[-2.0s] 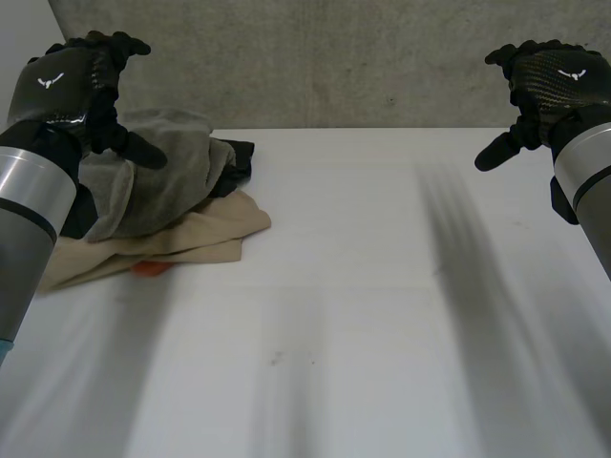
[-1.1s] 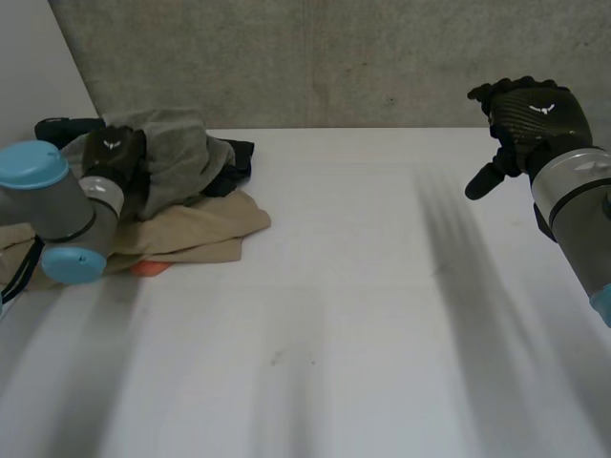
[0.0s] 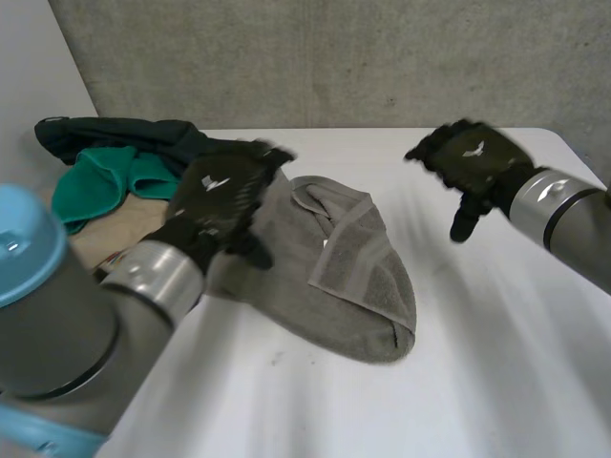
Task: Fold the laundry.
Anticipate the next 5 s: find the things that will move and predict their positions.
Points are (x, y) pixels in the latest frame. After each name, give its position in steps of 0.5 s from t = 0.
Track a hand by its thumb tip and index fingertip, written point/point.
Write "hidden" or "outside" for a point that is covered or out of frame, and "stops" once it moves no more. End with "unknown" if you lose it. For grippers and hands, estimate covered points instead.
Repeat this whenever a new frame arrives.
gray towel: (301, 263) (301, 263) (304, 225) (357, 182) (393, 199) (355, 225) (360, 202) (371, 235) (377, 297) (368, 244) (368, 105)
left robot hand: (268, 263)/(292, 156) (169, 298)/(179, 204) (189, 309)/(202, 219) (205, 288)/(219, 224) (186, 219)/(197, 191) (174, 200)/(190, 171) (202, 210)/(216, 182) (212, 281)/(230, 256) (200, 322)/(221, 296) (210, 218)/(223, 196) (190, 74)/(197, 44)
right robot hand: (457, 238)/(407, 157) (329, 279)/(310, 262) (377, 161)/(348, 121) (489, 66)/(468, 31) (588, 92)/(568, 62) (579, 182)/(555, 151) (542, 189)/(525, 159) (550, 256)/(529, 227) (565, 288)/(541, 259) (503, 231)/(486, 204) outside

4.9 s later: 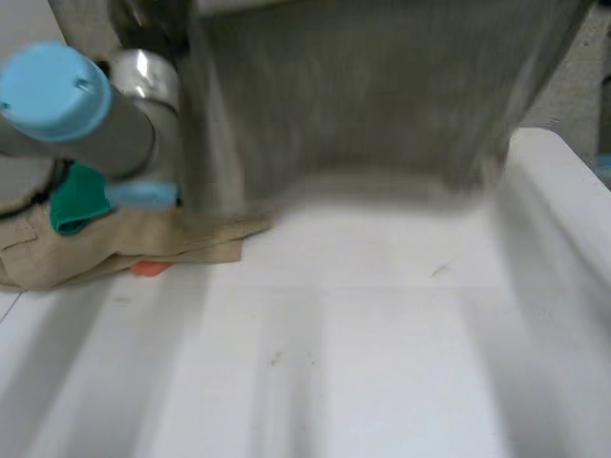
gray towel: (368, 95) (368, 143) (382, 291) (381, 266) (377, 256) (374, 256) (386, 257) (405, 258) (424, 260) (415, 263) (387, 267)
left robot hand: (181, 50)/(188, 19) (224, 172)/(231, 145) (184, 370)/(212, 334) (216, 273)/(233, 247) (231, 219)/(243, 183) (212, 228)/(231, 164) (198, 236)/(220, 160) (199, 231)/(217, 153) (199, 225)/(213, 146) (208, 227)/(222, 143) (221, 234)/(240, 142)
right robot hand: outside (552, 151)/(541, 119) (607, 324)/(592, 291) (549, 246)/(533, 217) (540, 208)/(518, 156) (558, 251)/(526, 190) outside outside outside outside outside

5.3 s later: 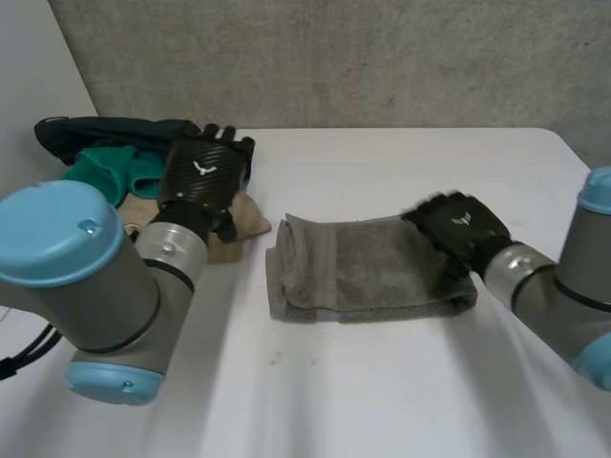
gray towel: (370, 269) (355, 275) (325, 275) (325, 276) (323, 276) (385, 244) (487, 210) (569, 195) stops
left robot hand: (229, 239)/(250, 142) (235, 240)/(257, 142) (251, 226)/(263, 124) (301, 319)/(302, 239) (310, 253)/(349, 159) (320, 239)/(374, 141) (330, 244)/(390, 143) (328, 228)/(379, 122) (205, 203)/(229, 127) (97, 165)/(115, 112) (105, 170)/(119, 128)
right robot hand: (438, 292)/(405, 217) (421, 255)/(395, 209) (354, 272)/(316, 185) (377, 307)/(350, 237) (389, 314)/(370, 238) (438, 256)/(427, 204) (525, 212)/(523, 184) (596, 206)/(597, 164) (541, 244)/(516, 168) (494, 292)/(448, 215) (494, 297)/(448, 221)

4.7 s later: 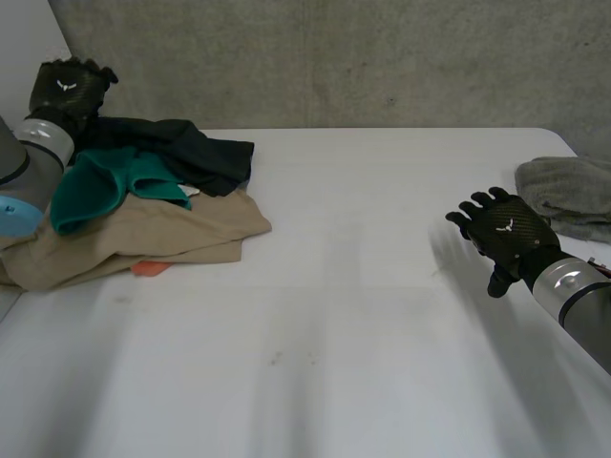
green towel: (115, 185) (118, 192) (116, 189) (115, 188) (120, 192) (172, 105) (368, 294) (368, 294) (368, 290) (365, 297) (365, 299)
beige trousers: (124, 232) (124, 232) (124, 232) (124, 232) (124, 232) (122, 226) (122, 226) (122, 226) (122, 226) (122, 226) (108, 219)
orange cloth: (150, 263) (150, 263) (150, 263) (150, 263) (150, 263) (150, 263) (150, 263) (150, 263) (150, 263) hidden (146, 249)
left robot hand: (95, 138)/(116, 79) (111, 191)/(120, 160) (103, 189)/(116, 126) (72, 167)/(92, 105) (94, 191)/(105, 162) (181, 46)/(194, 14) (396, 273)/(425, 205) (333, 367)/(360, 298) (317, 358)/(341, 308) (233, 267)/(255, 210) (173, 223)/(184, 186)
right robot hand: (495, 293)/(449, 217) (494, 300)/(448, 224) (492, 299)/(446, 224) (477, 296)/(429, 219) (439, 279)/(389, 200) (475, 216)/(438, 125) (488, 224)/(462, 135) (481, 281)/(430, 200) (485, 300)/(433, 220) (485, 304)/(435, 224) (488, 311)/(438, 231)

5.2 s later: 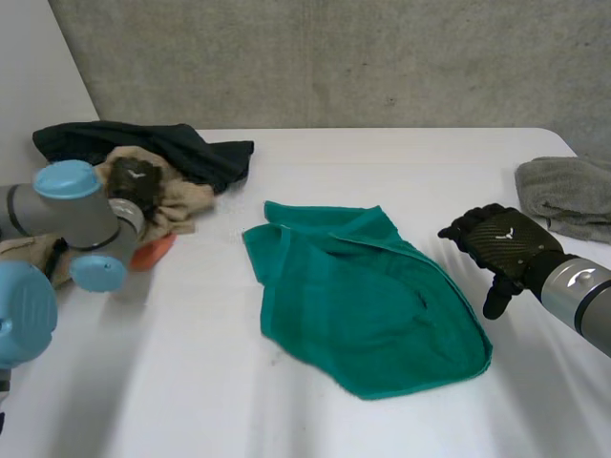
green towel: (365, 299) (365, 299) (365, 295) (365, 291) (356, 286) (349, 273) (376, 232) (374, 83) (349, 170) (346, 213) (349, 228)
beige trousers: (100, 215) (74, 205) (82, 207) (90, 209) stops
orange cloth: (146, 249) (117, 244) (116, 250) (115, 255) (115, 258) (115, 258) (115, 258) (115, 258) hidden hidden hidden
left robot hand: (153, 212)/(158, 186) (110, 194)/(115, 170) (191, 257)/(206, 226) (273, 321)/(298, 283) (279, 325)/(307, 277) (230, 285)/(256, 230) (166, 224)/(186, 185) outside (200, 224)/(215, 193) (199, 240)/(215, 208) (197, 259)/(216, 228)
right robot hand: (490, 314)/(440, 234) (490, 310)/(440, 231) (491, 309)/(441, 229) (491, 308)/(442, 228) (445, 285)/(411, 232) (411, 243)/(394, 224) (544, 179)/(514, 149) outside (499, 219)/(480, 183) (497, 234)/(471, 196) (495, 252)/(458, 211)

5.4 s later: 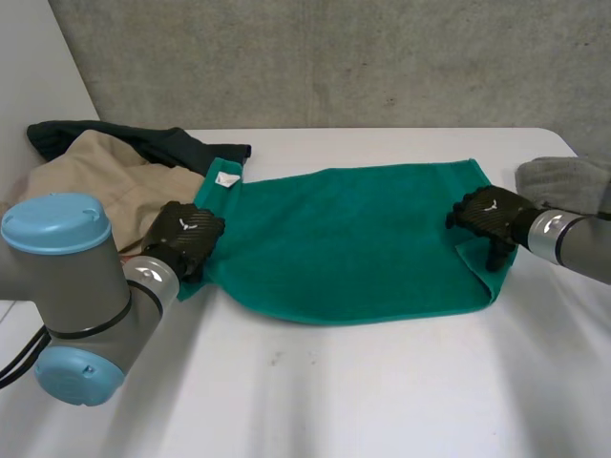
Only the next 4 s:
green towel: (351, 240) (356, 239) (358, 243) (358, 243) (358, 247) (358, 255) (352, 243) (346, 237) (345, 241)
left robot hand: (196, 275)/(217, 243) (185, 253)/(205, 221) (187, 246)/(205, 216) (184, 252)/(201, 222) (178, 254)/(196, 224) (172, 255)/(190, 224) (179, 203)/(195, 174) (176, 181)/(188, 157) (169, 194)/(180, 172)
right robot hand: (493, 267)/(449, 223) (527, 254)/(494, 219) (531, 266)/(502, 239) (534, 285)/(500, 247) (544, 299)/(503, 248) (558, 310)/(508, 245) (430, 316)/(402, 236) (449, 286)/(438, 238) (512, 293)/(495, 250)

